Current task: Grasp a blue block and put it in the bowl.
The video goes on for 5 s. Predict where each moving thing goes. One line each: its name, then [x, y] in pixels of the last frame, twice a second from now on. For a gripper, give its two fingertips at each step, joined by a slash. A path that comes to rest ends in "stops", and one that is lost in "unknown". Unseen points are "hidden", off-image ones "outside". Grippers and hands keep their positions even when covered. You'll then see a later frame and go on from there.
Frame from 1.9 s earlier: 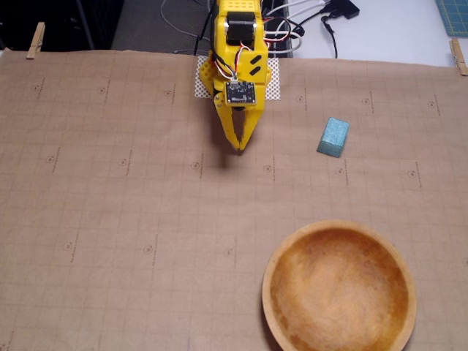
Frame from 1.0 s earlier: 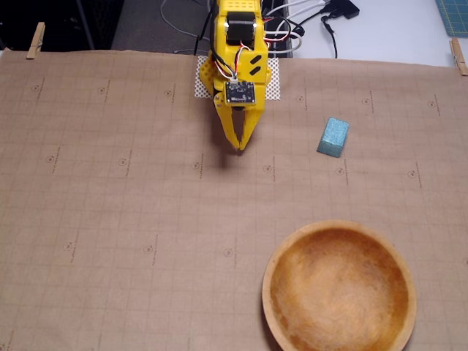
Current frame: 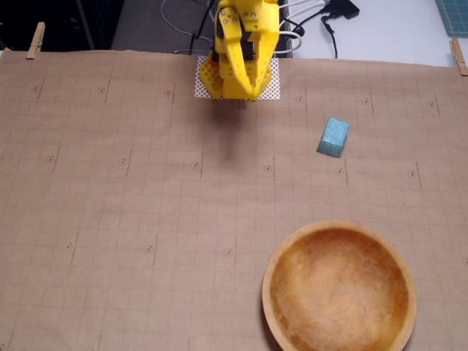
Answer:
gripper: [253, 98]/[253, 98] [274, 100]/[240, 105] [321, 80]/[265, 111] [329, 85]/[289, 124] [328, 91]/[297, 131] [339, 110]/[313, 151] [341, 105]/[327, 148] [333, 114]/[314, 156] [333, 123]/[311, 164] [334, 123]/[313, 164] [335, 131]/[314, 172]

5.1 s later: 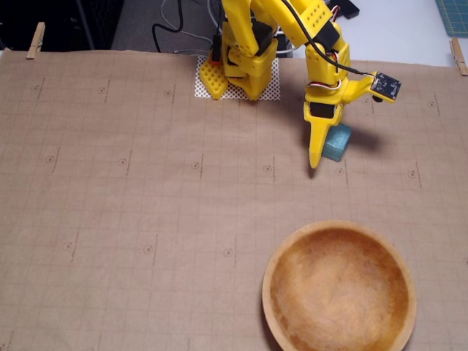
blue block: [336, 142] [337, 142] [339, 140] [341, 139] [328, 156] [302, 176] [304, 205] [341, 233] [347, 256] [342, 278] [337, 287]
gripper: [335, 132]/[314, 172] [336, 136]/[325, 157] [337, 136]/[329, 152] [341, 138]/[331, 154] [336, 154]/[318, 167] [307, 183]/[281, 190] [314, 211]/[285, 217] [353, 239]/[329, 249] [361, 270]/[339, 281] [349, 284]/[326, 295] [349, 283]/[309, 300]

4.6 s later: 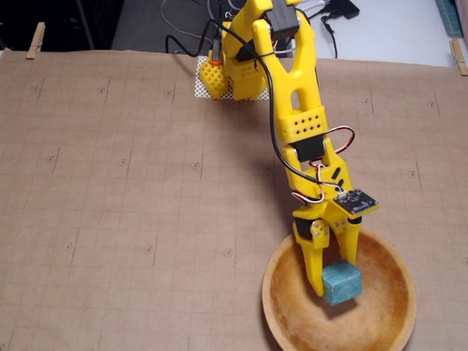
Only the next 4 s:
blue block: [341, 282] [336, 288] [330, 294] stops
gripper: [349, 284]/[326, 295] [349, 283]/[309, 300] [354, 269]/[312, 286] [343, 207]/[296, 222] [285, 155]/[233, 159] [244, 139]/[223, 138] [240, 145]/[240, 145] [237, 158]/[237, 158] [237, 150]/[237, 150]

